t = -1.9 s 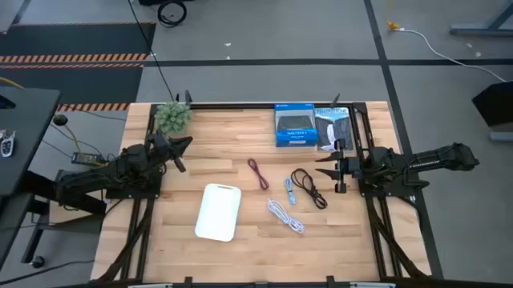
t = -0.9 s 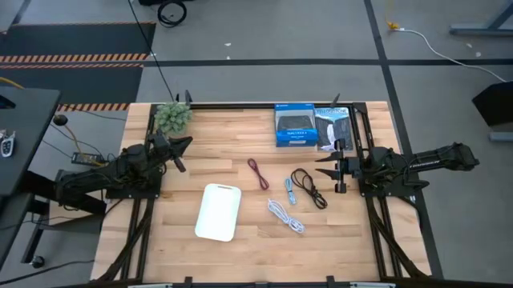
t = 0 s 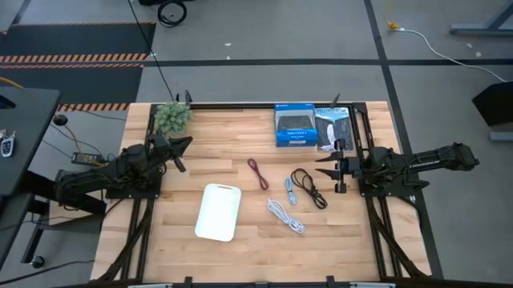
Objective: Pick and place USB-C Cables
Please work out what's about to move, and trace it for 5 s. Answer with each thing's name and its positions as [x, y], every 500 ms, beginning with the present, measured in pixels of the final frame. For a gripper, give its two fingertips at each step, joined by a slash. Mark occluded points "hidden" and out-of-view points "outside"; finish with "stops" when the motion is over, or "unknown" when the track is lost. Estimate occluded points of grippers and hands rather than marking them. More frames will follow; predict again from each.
robot's right gripper: [315, 168]/[315, 161] [315, 168]/[315, 161] [315, 167]/[315, 160] [329, 132]/[329, 129] [339, 122]/[336, 121] [328, 126]/[325, 124] [292, 147]/[294, 144] [281, 168]/[283, 164] [291, 185]/[295, 176] [310, 185]/[316, 175] [313, 192]/[320, 183]

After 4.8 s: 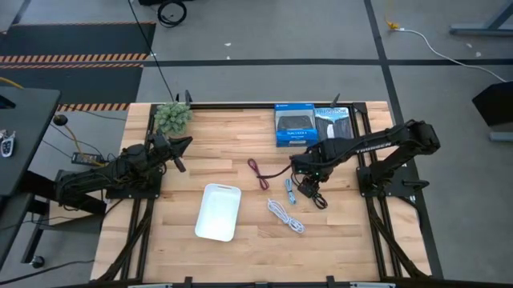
black coiled cable: [309, 188] [309, 188] [309, 188] [307, 185] [288, 172] [262, 165] [239, 167] [221, 173] [209, 189] [215, 204] [220, 217]
robot's right gripper: [311, 189]/[318, 180] [313, 195]/[321, 186] [311, 196]/[318, 189] [315, 195]/[319, 191] [300, 182]/[304, 178] [259, 177]/[262, 173] [241, 178]/[242, 174] [222, 188]/[221, 182] [212, 198]/[211, 192] [221, 204]/[218, 198] [224, 217]/[220, 210]

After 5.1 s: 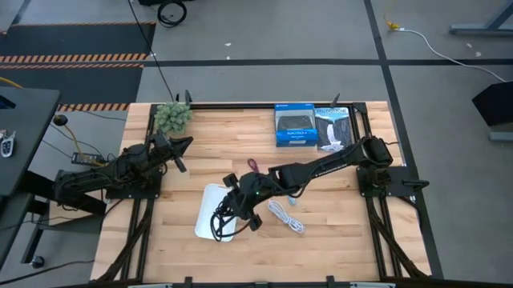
black coiled cable: [221, 219] [224, 217] [212, 221] [195, 226] [205, 222] [215, 219] [221, 216] stops
robot's right gripper: [224, 215]/[220, 209] [231, 213]/[228, 207] [214, 216]/[211, 208] [196, 222]/[192, 215] [215, 210]/[211, 204] [227, 210]/[222, 206] [228, 211]/[223, 207] [229, 213]/[222, 206] [228, 211]/[220, 201] [220, 221]/[213, 211] [214, 214]/[207, 204]

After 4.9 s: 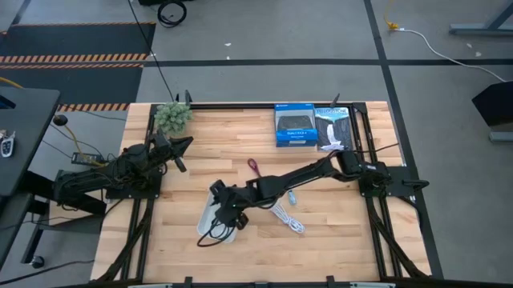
red coiled cable: [258, 174] [258, 174] [258, 174] [258, 174] hidden [256, 172] [249, 167] [238, 167] [230, 186] [226, 211] [224, 221]
robot's right gripper: [216, 215]/[210, 206] [224, 182]/[223, 171] [253, 171]/[255, 161] [258, 178]/[260, 166] [255, 176]/[257, 170] [257, 173]/[257, 173] [254, 167]/[254, 167] [243, 164]/[243, 164] [234, 189]/[234, 189] [226, 211]/[226, 210] [225, 220]/[225, 220]

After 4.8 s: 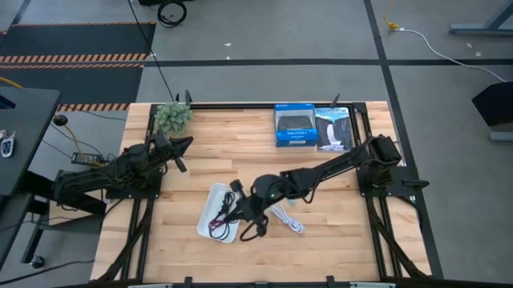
robot's right gripper: [225, 221]/[225, 221] [224, 219]/[224, 219] [229, 219]/[228, 218] [231, 212]/[227, 208] [225, 225]/[223, 218] [238, 220]/[236, 215] [272, 215]/[269, 208] [286, 218]/[283, 204] [286, 220]/[284, 207] [276, 218]/[274, 206] [276, 215]/[274, 205]

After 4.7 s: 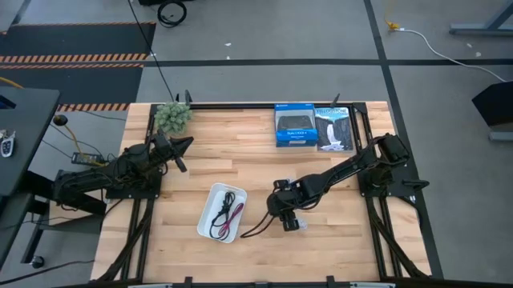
white coiled cable: [288, 217] [286, 218] [285, 219] [284, 221] [282, 221] [279, 222] [270, 219] [258, 215] [247, 211] [227, 207] [221, 207]
robot's right gripper: [277, 217]/[275, 207] [279, 213]/[278, 203] [278, 219]/[276, 210] [281, 218]/[279, 208] [282, 220]/[281, 210] [274, 226]/[272, 216] [275, 223]/[274, 217] [273, 222]/[273, 221] [246, 218]/[246, 218] [226, 212]/[226, 211] [218, 211]/[217, 210]

